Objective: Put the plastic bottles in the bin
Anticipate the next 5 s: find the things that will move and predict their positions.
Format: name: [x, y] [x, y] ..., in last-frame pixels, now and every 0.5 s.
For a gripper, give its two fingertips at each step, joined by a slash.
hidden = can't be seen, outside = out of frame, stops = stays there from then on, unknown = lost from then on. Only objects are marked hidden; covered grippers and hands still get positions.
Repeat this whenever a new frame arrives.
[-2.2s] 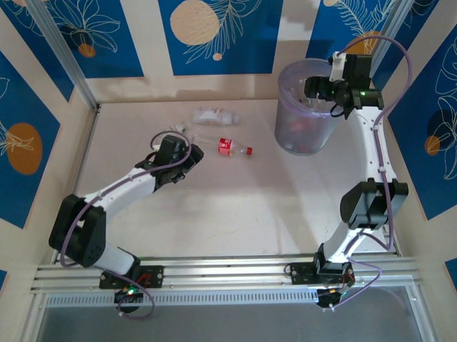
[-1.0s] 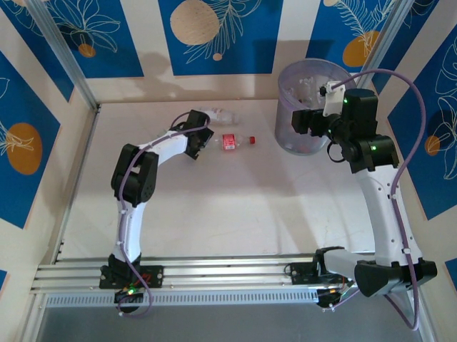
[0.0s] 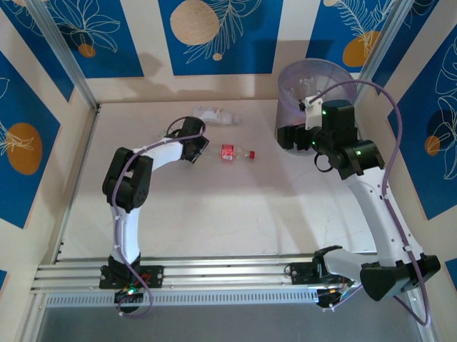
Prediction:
clear bottle with red label and cap: [225, 152] [227, 154] [229, 155] [233, 156] [234, 154] [244, 145] [277, 117] [309, 89] [335, 68] [330, 79] [326, 95]
robot's left gripper: [195, 155]/[202, 144] [193, 155]/[202, 145] [200, 147]/[210, 140] [204, 145]/[215, 138] [200, 147]/[219, 136] [193, 141]/[212, 132] [188, 165]/[207, 157] [186, 166]/[205, 158] [179, 168]/[199, 160] [175, 169]/[196, 160] [174, 171]/[195, 163]
robot's right gripper: [282, 132]/[306, 126] [247, 165]/[264, 153] [237, 170]/[254, 158] [229, 169]/[243, 160] [231, 165]/[241, 159] [241, 150]/[251, 143] [311, 87]/[326, 87] [328, 73]/[343, 75] [327, 78]/[341, 81] [322, 87]/[339, 90] [328, 71]/[347, 74]

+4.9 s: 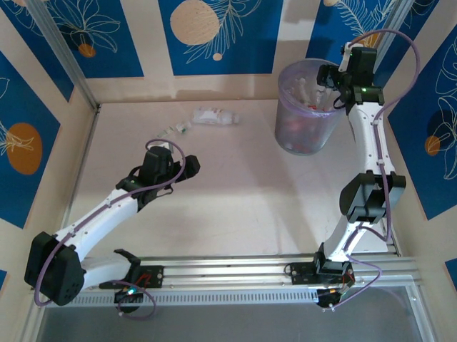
clear bottle with green label: [172, 132] hidden hidden hidden hidden [171, 132] [171, 133] [190, 142] [208, 149] [217, 151] [221, 151]
robot's left gripper: [174, 171]/[195, 163] [170, 161]/[192, 156] [167, 134]/[188, 134] [161, 120]/[182, 123] [162, 132]/[182, 135] [160, 146]/[175, 148] [161, 144]/[173, 146] [182, 153]/[193, 153] [204, 167]/[214, 169] [211, 169]/[221, 171] [212, 168]/[222, 171]
robot's right gripper: [326, 73]/[347, 76] [318, 84]/[334, 86] [305, 96]/[323, 97] [290, 131]/[307, 131] [294, 138]/[311, 140] [293, 140]/[309, 141] [291, 143]/[308, 145] [255, 144]/[270, 144] [227, 140]/[244, 141] [217, 140]/[231, 141] [219, 139]/[226, 140]

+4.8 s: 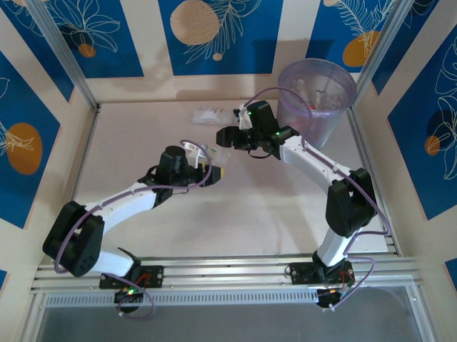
clear bottle with green label: [220, 151] [222, 151] [234, 125] [290, 80] [317, 78] [311, 88] [308, 95] stops
robot's left gripper: [212, 168]/[222, 171] [209, 167]/[226, 173] [204, 172]/[221, 178] [205, 177]/[222, 181] [204, 177]/[222, 182] [202, 179]/[221, 182] [197, 176]/[218, 179] [195, 175]/[216, 176] [196, 156]/[218, 157] [195, 126]/[217, 125] [199, 99]/[222, 101]
robot's right gripper: [217, 140]/[228, 141] [219, 139]/[227, 140] [233, 110]/[242, 109] [292, 62]/[304, 62] [322, 59]/[333, 60] [304, 79]/[314, 80] [296, 88]/[315, 91] [298, 77]/[320, 80] [294, 75]/[319, 75] [278, 117]/[300, 113] [271, 149]/[292, 146]

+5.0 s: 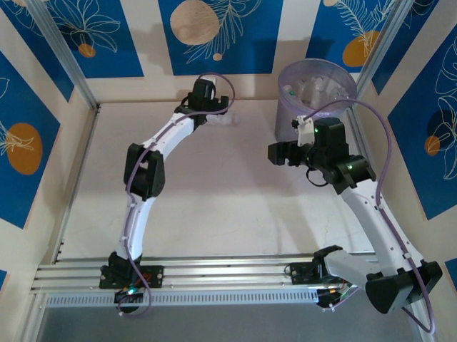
bottle with white label: [215, 117] [215, 117] [216, 119] [215, 130] [214, 133] [215, 126] [216, 120] [213, 123] [215, 124] [221, 124] [222, 124]
robot's left gripper: [199, 99]/[222, 101] [194, 104]/[215, 104] [195, 110]/[214, 112] [186, 141]/[207, 145] [169, 165]/[192, 161] [163, 188]/[182, 177] [164, 189]/[183, 179] [158, 174]/[180, 165] [181, 122]/[203, 122] [200, 122]/[220, 123] [209, 134]/[229, 137]
robot's right gripper: [271, 149]/[291, 145] [273, 156]/[294, 153] [273, 156]/[294, 154] [271, 156]/[291, 154] [241, 151]/[261, 146] [213, 113]/[230, 112] [217, 121]/[232, 122] [208, 135]/[224, 133] [224, 136]/[242, 133] [247, 136]/[267, 134] [253, 142]/[272, 140]

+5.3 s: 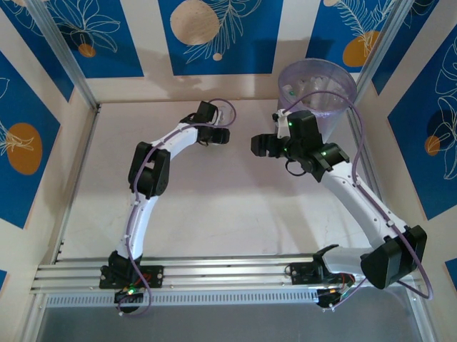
bottle with white label: [222, 125] [216, 125] [220, 143] [223, 142] [223, 133] [254, 89] [313, 54] [308, 71] [311, 77] [306, 82] [303, 78]
robot's left gripper: [212, 137]/[225, 138] [207, 143]/[218, 144] [212, 165]/[221, 167] [217, 166]/[225, 169] [213, 163]/[231, 171] [202, 163]/[221, 172] [199, 167]/[219, 174] [198, 167]/[218, 174] [197, 169]/[217, 175] stops
robot's right gripper: [255, 142]/[275, 140] [257, 143]/[276, 142] [232, 139]/[252, 140] [218, 135]/[236, 138] [217, 130]/[229, 131] [245, 86]/[261, 81] [309, 49]/[327, 48] [310, 66]/[323, 67] [314, 70]/[326, 74] [310, 68]/[326, 76] [316, 63]/[333, 70]

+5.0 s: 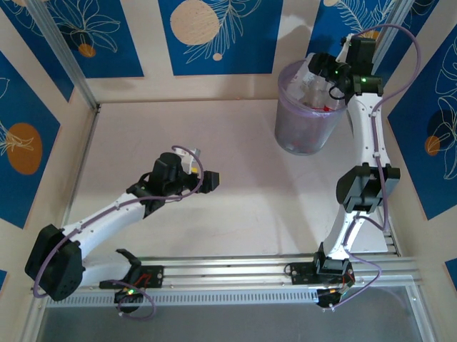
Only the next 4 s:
bottle with white label: [303, 78] [303, 85] [302, 91] stops
robot's left gripper: [197, 171]/[218, 176] [198, 171]/[218, 176] [197, 171]/[218, 176] [193, 171]/[215, 176] [171, 164]/[196, 169] [133, 170]/[161, 170] [131, 172]/[157, 173] [131, 164]/[156, 164] [132, 162]/[157, 162]
robot's right gripper: [316, 63]/[333, 71] [307, 62]/[320, 66] [297, 81]/[309, 85] [303, 59]/[322, 64] [294, 91]/[322, 92] [276, 151]/[303, 145] [282, 171]/[306, 168] [288, 161]/[311, 159] [289, 162]/[312, 161]

